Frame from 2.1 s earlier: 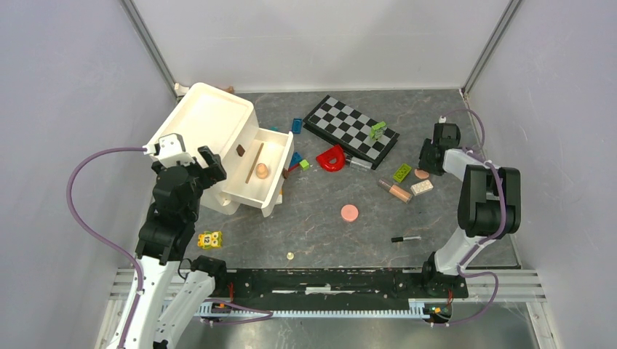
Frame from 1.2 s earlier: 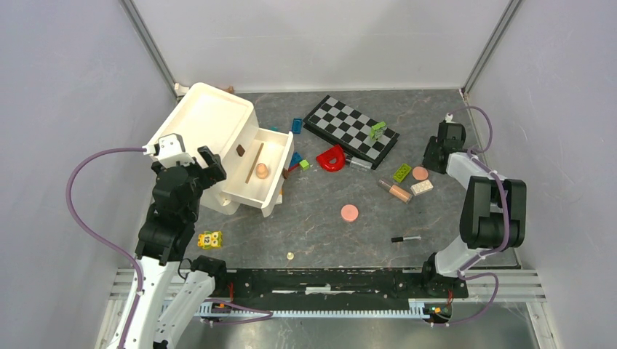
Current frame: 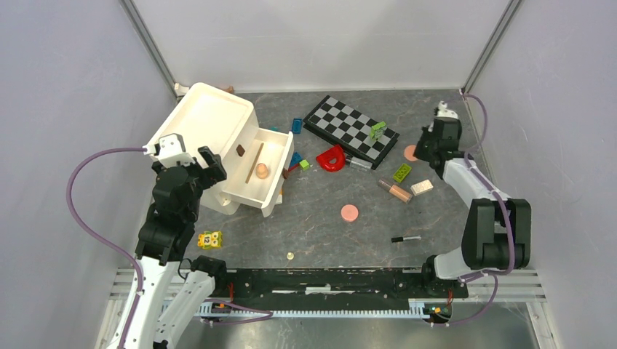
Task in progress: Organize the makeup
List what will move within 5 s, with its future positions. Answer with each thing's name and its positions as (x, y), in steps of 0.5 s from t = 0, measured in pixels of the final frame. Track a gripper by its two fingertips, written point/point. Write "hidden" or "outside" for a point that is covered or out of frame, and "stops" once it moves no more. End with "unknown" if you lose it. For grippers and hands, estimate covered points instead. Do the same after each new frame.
small round peach puff: (412, 152) (323, 141) (267, 145) (256, 155) (261, 155) (263, 159) (260, 167) (263, 175) stops
beige makeup sponge: (262, 171) (262, 171) (262, 171) (262, 171) (262, 171) (259, 173) (254, 178) (255, 186) stops
robot's left gripper: (189, 164)/(217, 155) (190, 164)/(218, 155) (190, 164)/(218, 155) (189, 164)/(217, 155) (189, 164)/(217, 155) (189, 164)/(217, 155) (189, 164)/(217, 155) (189, 164)/(217, 155) (189, 164)/(217, 155) (192, 164)/(221, 156) (200, 157)/(229, 150)
robot's right gripper: (417, 149)/(417, 149) (327, 134)/(327, 134) (265, 134)/(265, 134) (259, 149)/(259, 149) (264, 149)/(264, 149) (268, 151)/(268, 151) (260, 162)/(261, 161) (260, 161)/(268, 154) (269, 152)/(279, 145) (324, 164)/(335, 160) (313, 177)/(322, 174)

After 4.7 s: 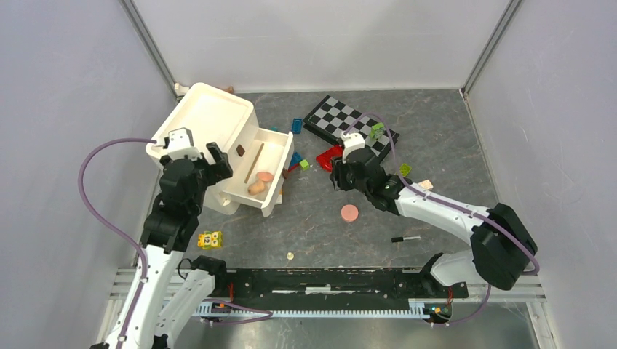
cream drawer organizer: (214, 148) (214, 148) (212, 148) (205, 148) (201, 148) (201, 148) (201, 148) (199, 148) (194, 149) stops
small round peach puff: (264, 176) (264, 176) (263, 176) (256, 172) (247, 172) (244, 172) (244, 172) (242, 171) hidden hidden hidden
beige makeup sponge: (256, 187) (256, 187) (255, 186) (249, 183) (239, 183) (235, 183) (235, 183) (233, 182) hidden hidden hidden
robot's left gripper: (196, 162)/(225, 154) (202, 157)/(230, 149) (214, 153)/(238, 148) stops
robot's right gripper: (331, 176)/(341, 172) (298, 181)/(306, 178) (281, 179)/(288, 178) (273, 177)/(280, 176) (254, 167)/(260, 166) (253, 168)/(259, 166) (278, 157)/(285, 157) (257, 159)/(263, 160) (237, 160)/(243, 160) (238, 163)/(247, 165) (245, 170)/(253, 172)

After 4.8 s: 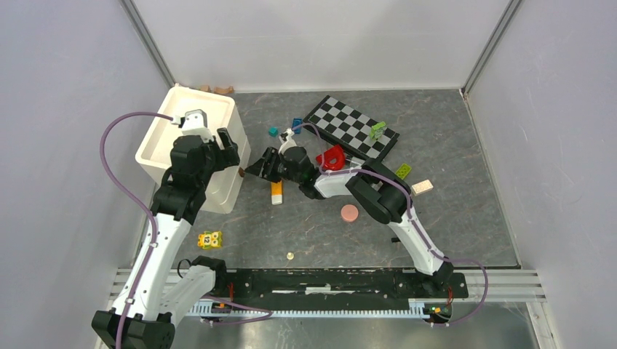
cream drawer organizer: (193, 149) (193, 149) (193, 149) (194, 150) (198, 151) (203, 151) (206, 152) (209, 152) stops
robot's left gripper: (213, 151)/(237, 146) (213, 151)/(237, 146) (213, 151)/(237, 146) (213, 151)/(237, 146) (213, 151)/(238, 146) (214, 151)/(238, 146) (218, 150)/(242, 147) (218, 150)/(242, 147) (218, 150)/(242, 146) (218, 150)/(242, 146) (226, 146)/(244, 144)
robot's right gripper: (246, 170)/(255, 173) (242, 169)/(249, 172) (241, 169)/(247, 172) (241, 169)/(241, 169) (259, 168)/(259, 168) (281, 171)/(281, 171) (289, 169)/(293, 169) (309, 169)/(322, 166) (337, 200)/(359, 190) (340, 214)/(361, 203) (342, 219)/(358, 211)

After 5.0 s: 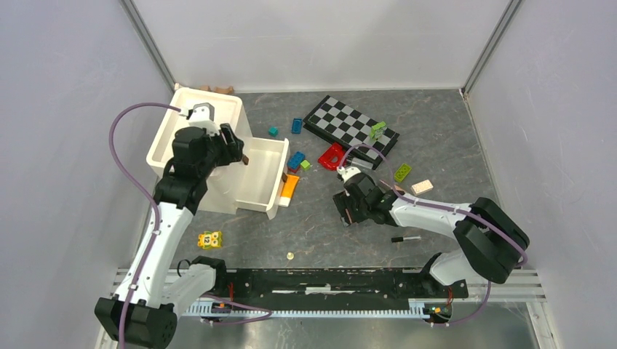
cream drawer organizer: (213, 152) (224, 155) (234, 157) (235, 160) stops
round pink puff: (350, 213) (351, 214) (353, 216) (353, 216) (354, 216) (353, 214) (339, 200) (304, 172) (274, 166) hidden hidden
orange tube with white cap: (287, 190) (298, 188) (309, 186) (314, 187) (318, 189) stops
blue toy brick: (296, 160) (300, 158) (305, 155) (310, 157) (316, 159) (320, 160) (320, 160) (320, 160) hidden hidden hidden
small green cube: (306, 165) (310, 164) (314, 163) (319, 165) (324, 168) (328, 170) (328, 170) hidden hidden hidden hidden
robot's left gripper: (226, 146)/(244, 144) (237, 144)/(244, 143) (255, 142)/(259, 143) (267, 146)/(271, 146) (243, 164)/(252, 164) (232, 164)/(250, 164) (228, 158)/(247, 158) (216, 158)/(236, 156) stops
robot's right gripper: (342, 219)/(358, 211) (343, 220)/(359, 212) (347, 220)/(362, 213) (353, 223)/(368, 216) (354, 223)/(370, 216) (348, 218)/(364, 211) (343, 210)/(356, 204) (296, 174)/(308, 170) (274, 170)/(287, 169) (276, 171)/(290, 171) (281, 169)/(294, 169)

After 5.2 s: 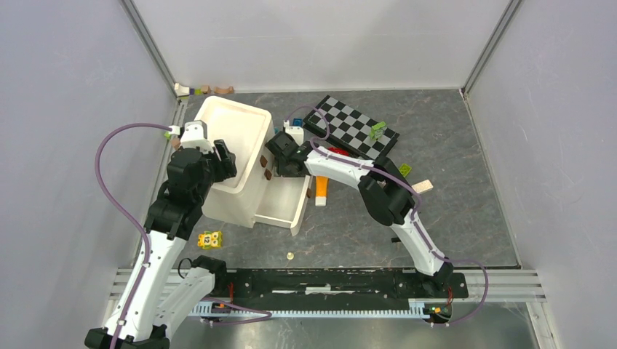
robot's left gripper: (213, 158)/(233, 155) (213, 158)/(233, 155) (212, 158)/(232, 155) (214, 158)/(233, 155) (216, 157)/(235, 154) (218, 156)/(237, 153) (239, 154)/(255, 154) (249, 156)/(262, 158) (253, 153)/(261, 154) stops
robot's right gripper: (282, 172)/(295, 172) (278, 170)/(295, 171) (278, 160)/(300, 161) (296, 163)/(323, 161) (279, 211)/(307, 204) (278, 210)/(306, 203) (277, 207)/(304, 201) (278, 204)/(305, 198) (314, 204)/(342, 197) (323, 200)/(348, 198) (302, 200)/(326, 196)

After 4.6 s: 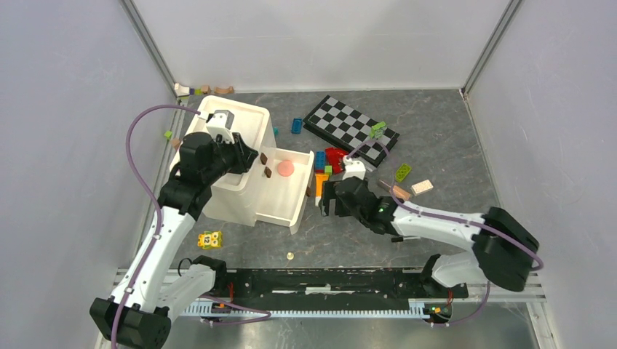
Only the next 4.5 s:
orange tube with white cap: (321, 190) (320, 190) (319, 189) (319, 189) (319, 189) (319, 189) (318, 189) (317, 188) (325, 192) (333, 206)
robot's right gripper: (320, 203)/(345, 200) (301, 201)/(324, 196) (285, 189)/(309, 184) (276, 187)/(299, 182) (269, 189)/(291, 185) (289, 177)/(312, 172) (321, 190)/(345, 187) (311, 194)/(332, 190) (322, 193)/(325, 192) (334, 210)/(338, 209)

